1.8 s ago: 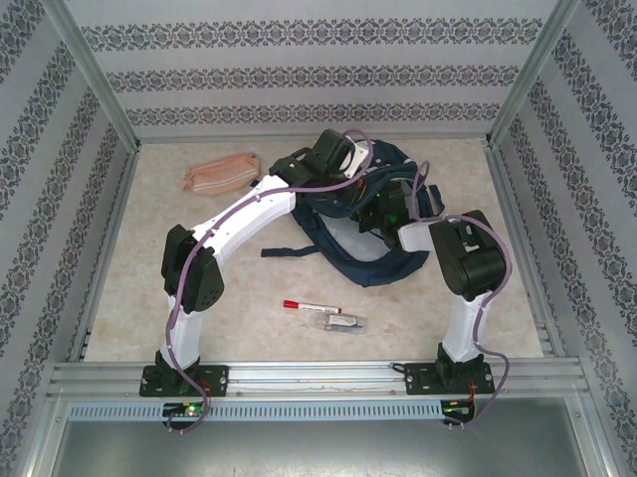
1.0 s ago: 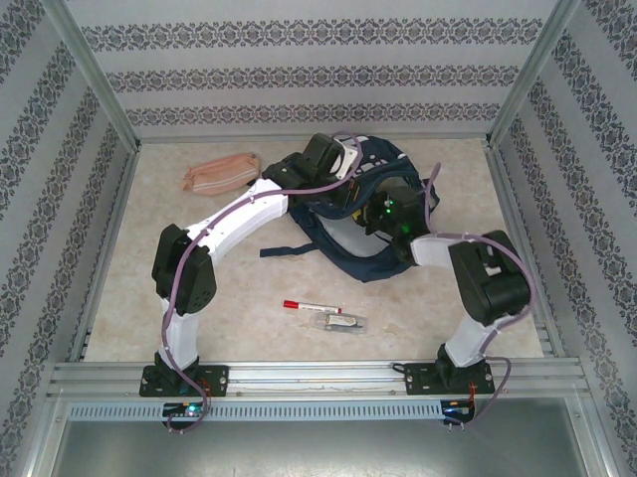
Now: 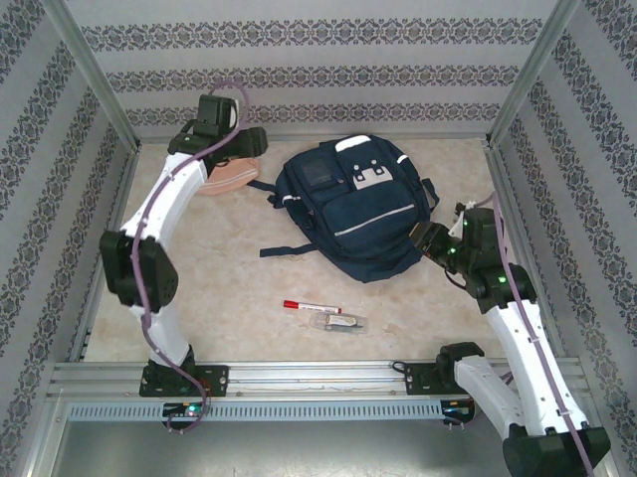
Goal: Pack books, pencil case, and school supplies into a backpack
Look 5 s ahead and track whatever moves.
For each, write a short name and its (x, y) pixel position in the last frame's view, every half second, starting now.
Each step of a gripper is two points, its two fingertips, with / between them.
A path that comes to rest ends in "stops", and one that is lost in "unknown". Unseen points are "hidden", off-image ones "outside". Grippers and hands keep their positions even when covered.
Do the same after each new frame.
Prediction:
salmon pink pencil case: (222, 174) (223, 174) (211, 219) (237, 277) (238, 288) (239, 299) (235, 303) (229, 303) (232, 292) (239, 286) (245, 285)
left gripper: (265, 136)/(264, 152) (237, 159)/(230, 174) (222, 212)/(209, 219) (254, 269)/(249, 279) (240, 280)/(231, 292) (226, 292)/(213, 306) (223, 288)/(207, 303) (226, 275)/(209, 289) (228, 268)/(209, 284) (228, 285)/(211, 299) (230, 294)/(214, 307)
right gripper: (411, 232)/(418, 247) (392, 215)/(390, 233) (357, 218)/(356, 236) (298, 241)/(301, 257) (276, 257)/(284, 271) (255, 273)/(268, 284) (245, 282)/(257, 291) (241, 286)/(249, 294) (240, 276)/(246, 285) (245, 268)/(249, 278) (251, 265)/(256, 275)

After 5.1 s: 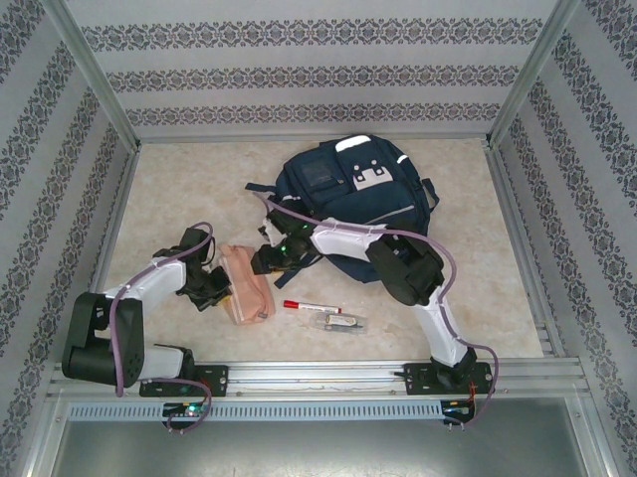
salmon pink pencil case: (246, 284) (248, 286) (370, 183) (441, 229) (443, 243) (416, 259) (383, 247) (374, 224) (351, 215) (343, 214) (333, 212)
left gripper: (231, 293)/(215, 306) (232, 283)/(218, 296) (287, 216)/(286, 232) (363, 244)/(351, 255) (369, 248)/(362, 253) (369, 223)/(363, 227) (370, 203)/(364, 206) (372, 200)/(366, 204) (367, 191)/(361, 196) (363, 185)/(358, 190) (362, 188)/(357, 193)
right gripper: (252, 263)/(257, 273) (252, 270)/(256, 279) (390, 182)/(393, 194) (446, 235)/(450, 244) (449, 247)/(454, 256) (432, 257)/(438, 266) (399, 243)/(405, 254) (390, 212)/(395, 222) (370, 206)/(375, 215) (366, 200)/(370, 210) (359, 207)/(365, 218)

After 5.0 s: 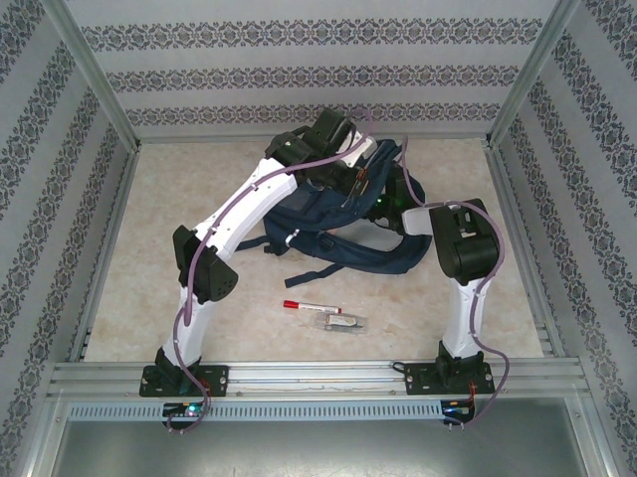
navy blue backpack: (346, 212) (346, 212) (344, 211) (338, 210) (320, 208) (296, 209) (293, 208) (296, 207) (300, 211) stops
left gripper: (362, 188)/(357, 193) (363, 197)/(358, 205) (358, 204)/(350, 219) (318, 204)/(313, 219) (303, 231)/(296, 243) (295, 240)/(285, 251) (288, 259)/(275, 267) (288, 248)/(274, 256) (289, 246)/(278, 255) stops
right gripper: (359, 207)/(365, 218) (382, 205)/(392, 222) (410, 216)/(416, 233) (398, 230)/(404, 244) (373, 221)/(378, 234) (355, 197)/(356, 211) (359, 219)/(359, 235) (331, 235)/(332, 249) (309, 243)/(311, 257) (296, 251)/(300, 263) (296, 250)/(300, 261)

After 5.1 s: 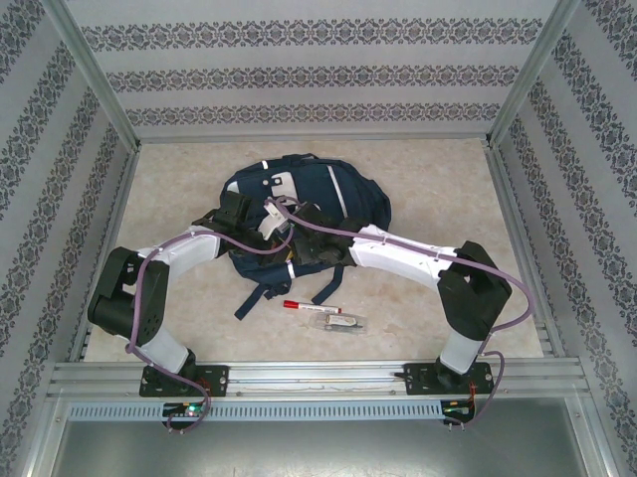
left gripper: (291, 247)/(282, 258) (282, 240)/(285, 257) (277, 254)/(269, 265) (275, 257)/(268, 266) (273, 255)/(266, 265) (268, 249)/(260, 258) (265, 234)/(255, 244) (265, 231)/(250, 245) (265, 228)/(245, 247) (265, 224)/(248, 241) (265, 219)/(253, 233)
right gripper: (296, 249)/(300, 260) (302, 257)/(308, 270) (306, 267)/(314, 273) (307, 270)/(315, 275) (309, 262)/(317, 267) (333, 245)/(338, 252) (358, 240)/(364, 247) (325, 242)/(331, 251) (293, 244)/(299, 256) (301, 242)/(307, 253) (319, 240)/(324, 249)

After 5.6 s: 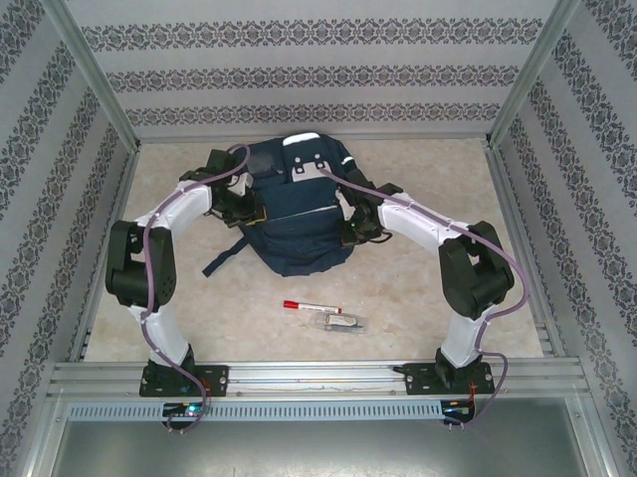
navy blue backpack: (297, 203) (304, 199) (306, 199) (307, 200) (308, 201) (308, 204) (308, 205) stops
left gripper: (265, 213)/(259, 223) (253, 201)/(238, 211) (264, 208)/(235, 230) (271, 219)/(248, 239) (265, 227)/(255, 235) (259, 228)/(252, 235) (268, 221)/(263, 231) (278, 219)/(276, 233) (273, 238)/(270, 253) (267, 258)/(265, 272) (266, 259)/(263, 272)
right gripper: (340, 236)/(345, 244) (295, 243)/(301, 252) (277, 244)/(284, 253) (279, 248)/(286, 257) (292, 252)/(299, 261) (330, 242)/(337, 249) (355, 223)/(362, 232) (366, 216)/(372, 228) (350, 228)/(357, 238) (335, 240)/(341, 248) (330, 242)/(337, 249)

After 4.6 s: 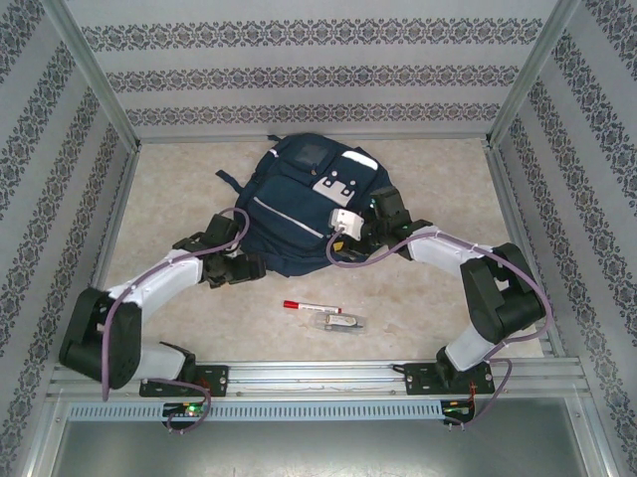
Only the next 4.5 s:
navy blue backpack: (313, 204) (313, 204) (314, 204) (315, 204) (321, 199) (324, 198) (324, 199) (325, 199) (330, 205) (336, 209)
left gripper: (266, 261)/(264, 276) (266, 258)/(262, 271) (266, 255)/(261, 265) (266, 251)/(260, 259) (284, 251)/(278, 259) (292, 252)/(287, 259) stops
right gripper: (331, 242)/(338, 249) (330, 241)/(337, 249) (328, 240)/(335, 248) (326, 240)/(333, 247) (344, 233)/(351, 241) (352, 234)/(359, 240) (353, 236)/(359, 242) (350, 233)/(356, 238) (346, 238)/(354, 247) (338, 247)/(347, 258)

